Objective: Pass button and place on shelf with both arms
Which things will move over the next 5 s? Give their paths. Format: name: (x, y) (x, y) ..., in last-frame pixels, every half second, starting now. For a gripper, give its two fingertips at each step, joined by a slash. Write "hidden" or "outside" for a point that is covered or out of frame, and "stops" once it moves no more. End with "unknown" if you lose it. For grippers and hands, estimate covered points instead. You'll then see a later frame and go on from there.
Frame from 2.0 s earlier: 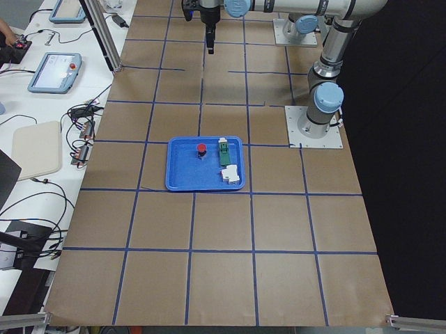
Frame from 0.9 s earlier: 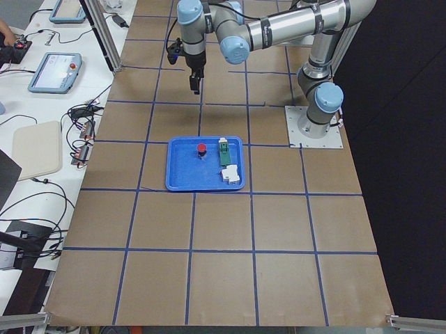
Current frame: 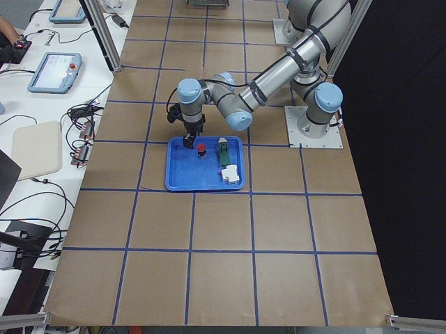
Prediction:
red push button: (201, 150) (201, 150) (201, 150) (201, 150) (201, 145) (204, 128) (208, 107) hidden hidden hidden hidden
robot's left gripper: (192, 146)/(200, 131) (195, 152)/(203, 137) (198, 155)/(203, 145) (201, 155)/(206, 145) (201, 153)/(205, 146) (204, 134)/(207, 127) (213, 94)/(212, 87) (217, 55)/(213, 48) (214, 22)/(208, 17) (213, 1)/outside outside

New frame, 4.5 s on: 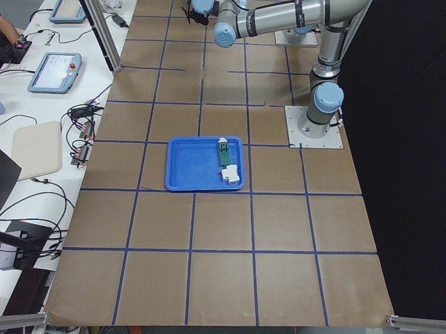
robot's left gripper: (214, 0)/outside outside outside outside outside outside outside outside outside outside outside

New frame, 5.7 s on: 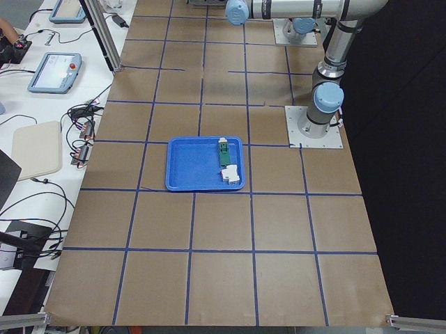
robot's left gripper: outside outside outside outside (217, 21)/(204, 6) (221, 37)/(217, 23) (216, 43)/(219, 30) (209, 44)/(212, 31) stops

